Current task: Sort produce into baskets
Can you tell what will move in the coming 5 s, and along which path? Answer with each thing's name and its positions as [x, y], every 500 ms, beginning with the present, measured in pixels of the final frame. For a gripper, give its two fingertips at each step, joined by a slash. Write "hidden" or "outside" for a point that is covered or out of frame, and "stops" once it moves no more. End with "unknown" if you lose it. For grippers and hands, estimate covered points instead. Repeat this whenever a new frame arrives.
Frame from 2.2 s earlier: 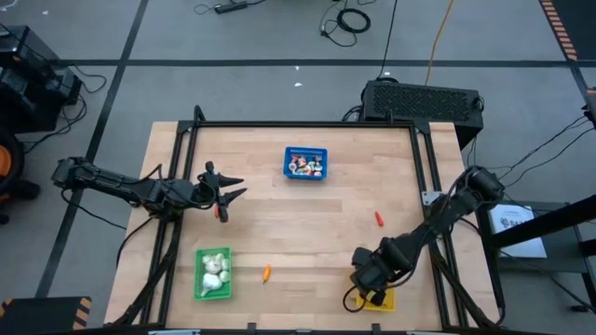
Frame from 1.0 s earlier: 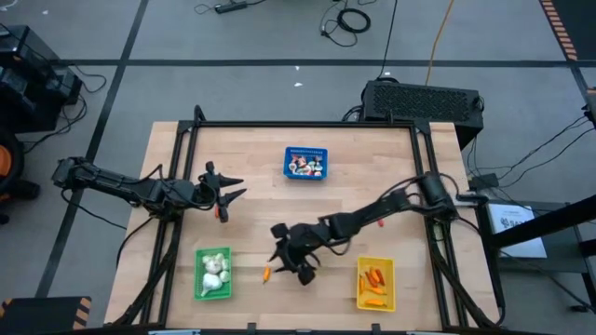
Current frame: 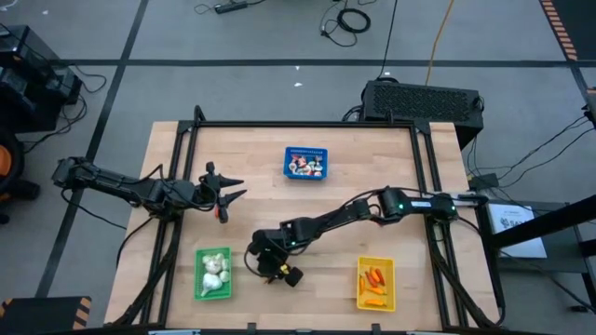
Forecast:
orange chili pepper: [266, 274] hidden hidden hidden hidden hidden hidden [371, 275] stops
robot's left gripper: [244, 182]/[247, 190] [244, 182]/[247, 190] [244, 182]/[247, 190] [244, 182]/[247, 191] [244, 182]/[247, 190] [244, 182]/[247, 190] [244, 182]/[247, 191] [234, 168]/[239, 175] [218, 164]/[223, 170] stops
robot's right gripper: [268, 280]/[261, 275] [273, 270]/[273, 269] [318, 269]/[317, 267] [360, 280]/[359, 277] [374, 275]/[374, 272] [376, 276]/[374, 267] [327, 244]/[327, 233] [248, 215]/[248, 205] [218, 220]/[218, 211] [212, 217]/[210, 208] [214, 215]/[213, 207]

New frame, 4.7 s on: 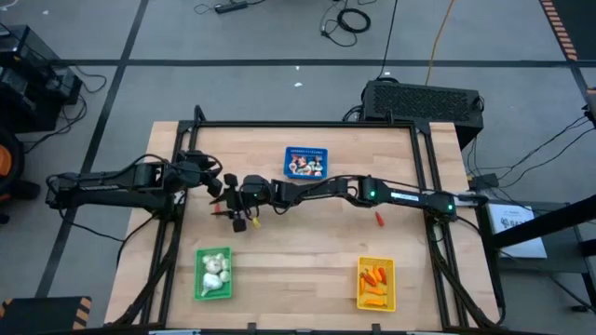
robot's left gripper: [216, 163]/[222, 167] [220, 164]/[226, 168] [208, 170]/[214, 174] [203, 200]/[209, 204] [212, 207]/[218, 211] [212, 212]/[218, 215] [218, 215]/[219, 215] [235, 210]/[236, 211] [235, 214]/[235, 215] stops
robot's right gripper: [211, 214]/[209, 205] [215, 209]/[215, 201] [213, 211]/[213, 203] [242, 210]/[241, 202] [249, 213]/[247, 204] [249, 213]/[247, 204] [251, 214]/[249, 206] [247, 220]/[246, 212] [243, 219]/[241, 211] stops

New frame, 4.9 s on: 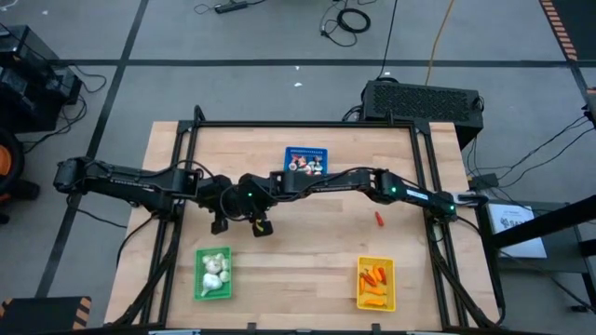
red chili pepper: hidden hidden [244, 201] [244, 205] [241, 210] [248, 210] [255, 210] [260, 210] [262, 208] [263, 206] [265, 203]
robot's left gripper: [239, 214]/[239, 216] [235, 205]/[235, 206] [236, 206]/[236, 207] [237, 209]/[237, 211] [236, 213]/[237, 215] [246, 213]/[246, 215] [258, 211]/[258, 213] [261, 210]/[261, 212] [264, 209]/[264, 210] [264, 204]/[264, 206] [264, 202]/[264, 205]
robot's right gripper: [243, 217]/[242, 210] [251, 210]/[249, 204] [253, 202]/[252, 195] [249, 200]/[248, 193] [250, 203]/[249, 197] [263, 192]/[263, 189] [269, 199]/[269, 193] [269, 216]/[267, 202] [267, 210]/[266, 198] [266, 206]/[265, 201] [266, 204]/[266, 204]

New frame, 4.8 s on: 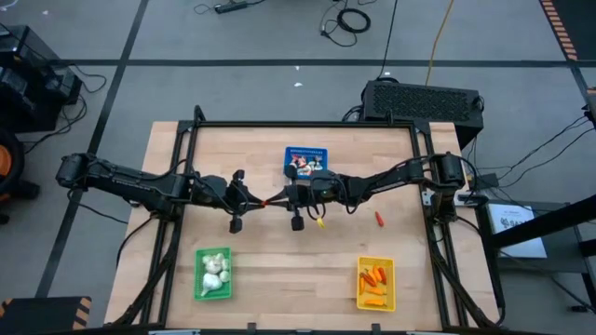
red chili pepper: [263, 204] [269, 203] [274, 202] hidden hidden [370, 281] stops
robot's left gripper: [264, 203]/[264, 205] [264, 201]/[264, 206] [263, 198]/[263, 210] [263, 180]/[266, 192] [268, 172]/[272, 184] [269, 175]/[273, 188] stops
robot's right gripper: [266, 204]/[266, 203] [266, 204]/[266, 204] [278, 200]/[278, 200] [344, 253]/[344, 253] [370, 278]/[371, 277] [376, 267]/[379, 261] [382, 227]/[386, 221] [376, 221]/[383, 214] [376, 220]/[383, 213] [378, 217]/[379, 216] [347, 217]/[347, 216]

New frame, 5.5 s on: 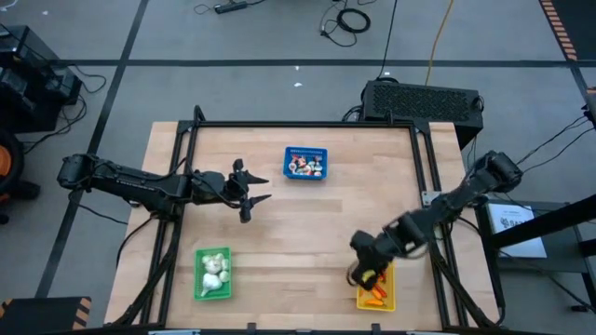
robot's left gripper: [269, 182]/[271, 195] [269, 183]/[271, 196] [271, 179]/[273, 192] [261, 165]/[262, 178] [250, 166]/[251, 180] [234, 167]/[236, 181] [236, 177]/[237, 189] stops
robot's right gripper: [360, 272]/[360, 271] [375, 277]/[378, 273] [363, 276]/[366, 266] [342, 264]/[340, 253] [335, 209]/[334, 201] [358, 180]/[358, 179] [364, 184]/[364, 184] [364, 196]/[364, 196] [364, 204]/[364, 204] stops

